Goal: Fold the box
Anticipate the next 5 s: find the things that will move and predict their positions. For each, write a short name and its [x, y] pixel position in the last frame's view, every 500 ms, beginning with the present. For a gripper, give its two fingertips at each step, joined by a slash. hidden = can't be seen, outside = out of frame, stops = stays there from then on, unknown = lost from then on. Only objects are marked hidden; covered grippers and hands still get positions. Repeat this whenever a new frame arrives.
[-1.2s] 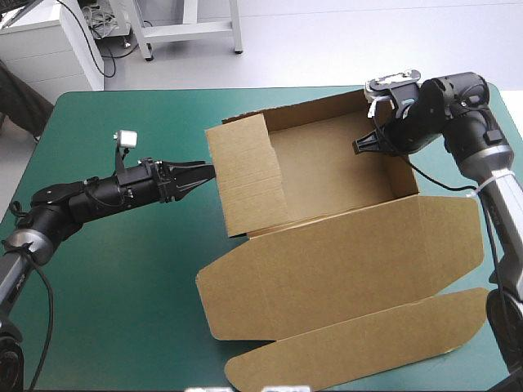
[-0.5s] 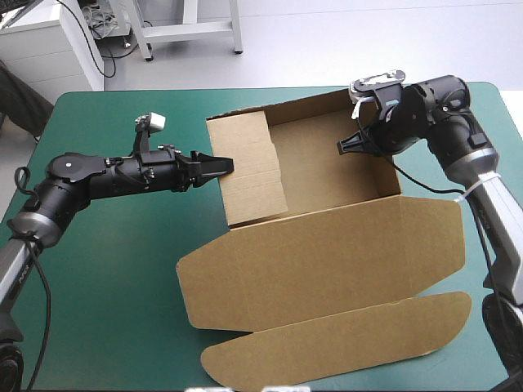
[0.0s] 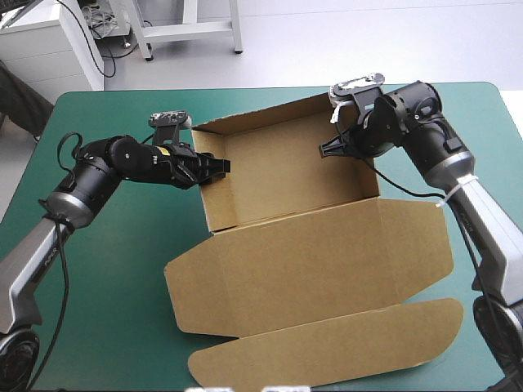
brown cardboard box: [309, 247] [290, 257] [287, 257] [293, 257] [299, 257] [305, 257] [309, 257] [306, 257] [304, 256] [304, 256] [310, 254]
left gripper: [224, 175]/[219, 175] [214, 178]/[208, 178] [218, 180]/[211, 180] [230, 180]/[211, 180] [238, 179]/[211, 179] [238, 180]/[210, 178] [234, 174]/[204, 172] [205, 127]/[169, 128] [170, 105]/[128, 110] [102, 203]/[54, 212] [103, 250]/[54, 264]
right gripper: [353, 155]/[360, 154] [338, 170]/[344, 169] [338, 176]/[345, 175] [333, 178]/[352, 174] [330, 177]/[358, 170] [332, 171]/[360, 163] [334, 163]/[363, 155] [344, 147]/[374, 139] [353, 135]/[382, 126] [353, 134]/[382, 126] [356, 147]/[376, 141]

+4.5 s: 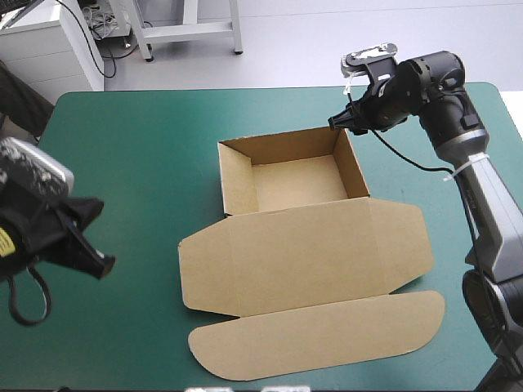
brown cardboard box: [304, 256] [310, 254] [316, 251] [339, 245] [391, 235] [442, 225] [456, 222] stops
left gripper: [102, 203]/[54, 212] [103, 250]/[54, 263] [104, 297]/[54, 315] [105, 327]/[54, 347] stops
right gripper: [353, 134]/[382, 126] [356, 147]/[376, 141] [358, 159]/[370, 156] [360, 167]/[366, 166] outside outside outside [495, 143]/[521, 147] [481, 208]/[521, 210] [469, 281]/[518, 283] [452, 303]/[503, 304]

